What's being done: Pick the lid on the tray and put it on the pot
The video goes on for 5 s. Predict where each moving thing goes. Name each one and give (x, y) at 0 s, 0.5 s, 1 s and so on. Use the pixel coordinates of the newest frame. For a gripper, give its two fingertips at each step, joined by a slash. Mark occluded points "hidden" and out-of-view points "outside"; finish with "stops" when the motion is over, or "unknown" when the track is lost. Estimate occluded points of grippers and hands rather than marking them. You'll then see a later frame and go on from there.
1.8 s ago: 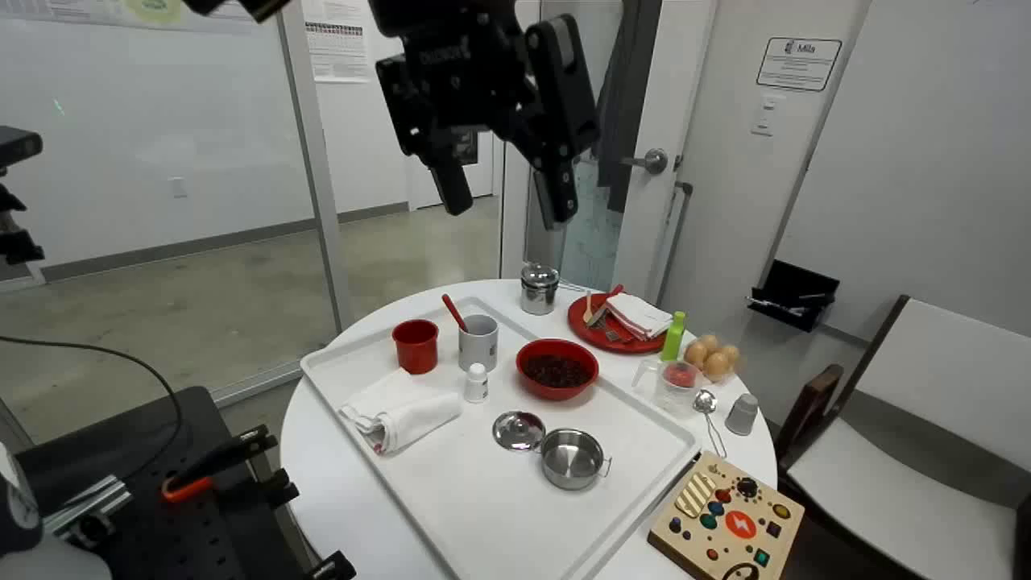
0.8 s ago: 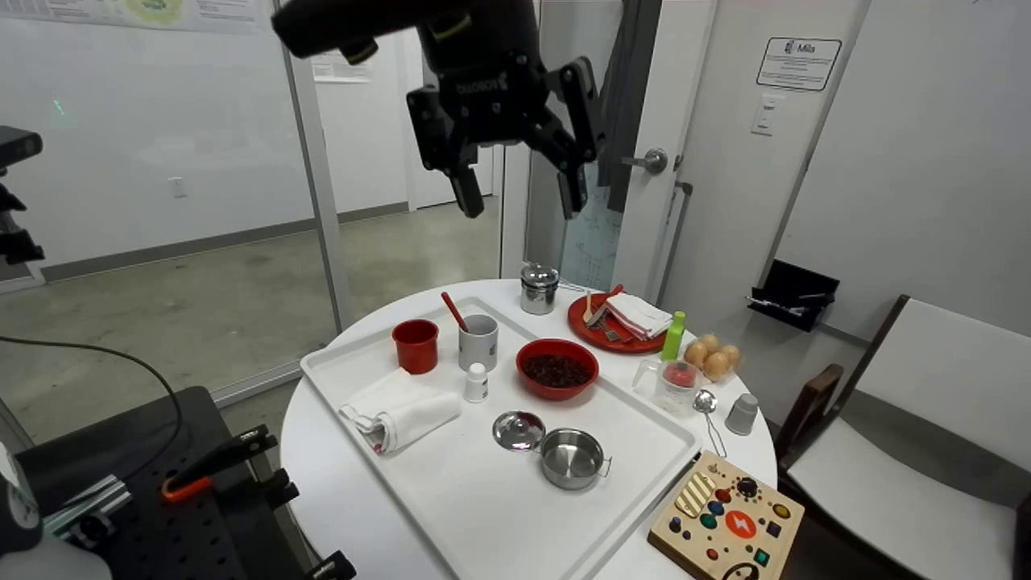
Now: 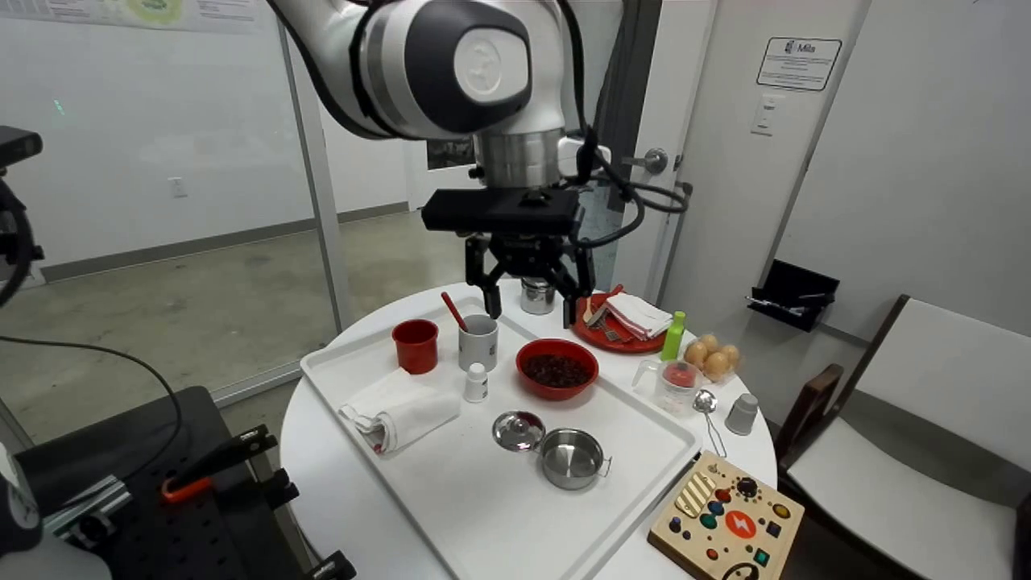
small steel lid: (519, 430) (519, 430) (519, 430) (519, 430) (519, 430) (519, 430) (519, 430) (519, 430) (519, 430) (519, 429) (524, 407)
gripper: (568, 326)/(501, 318) (563, 333)/(499, 326) (543, 332)/(484, 328) (547, 364)/(494, 359) (544, 395)/(494, 388) (541, 413)/(492, 404) (540, 423)/(492, 413) (539, 426)/(497, 418) (526, 427)/(512, 424) (525, 426)/(515, 424) (531, 410)/(522, 408)

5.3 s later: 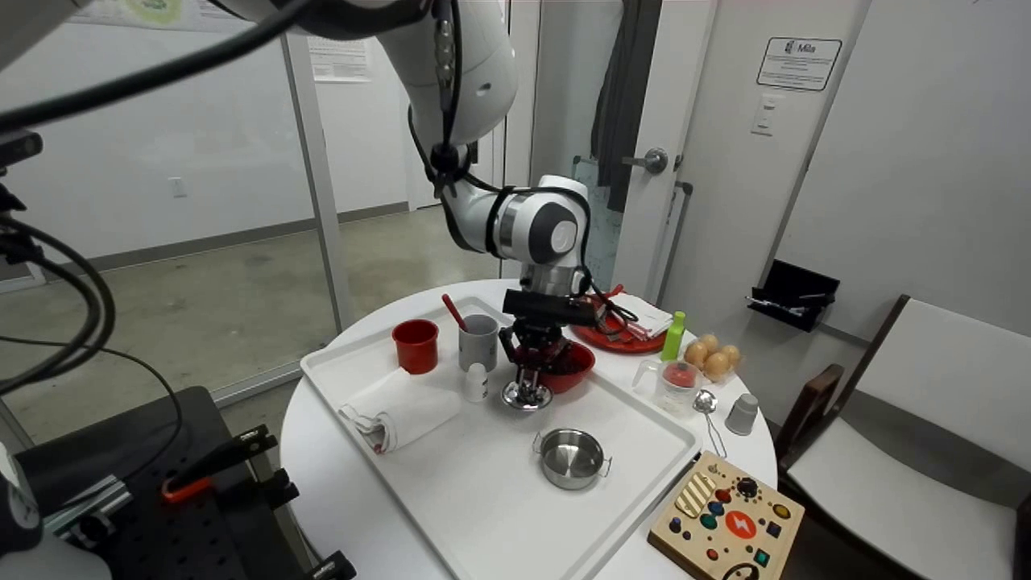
small steel lid: (527, 395) (529, 375) (534, 389) (559, 416) (561, 434) (565, 447) stops
gripper: (533, 389)/(523, 387) (533, 367)/(523, 366) (540, 383)/(529, 381) (570, 409)/(558, 406) (567, 428)/(556, 424) (570, 442)/(560, 438) stops

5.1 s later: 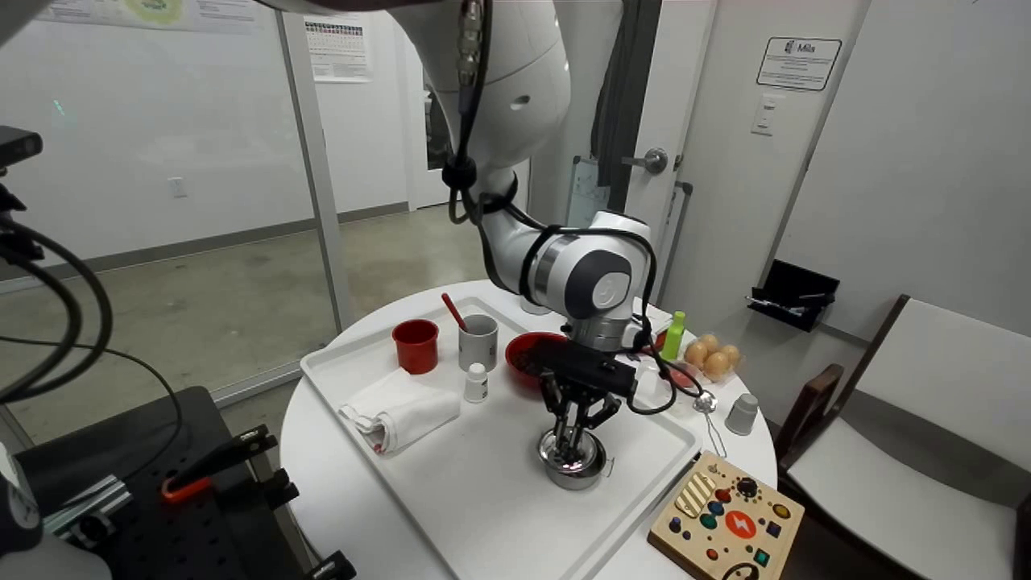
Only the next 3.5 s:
gripper: (573, 445)/(562, 441) (567, 442)/(557, 437) (567, 441)/(556, 436) (567, 441)/(558, 435) (572, 442)/(563, 436) (574, 441)/(556, 430) (587, 442)/(545, 417) (590, 442)/(543, 414)

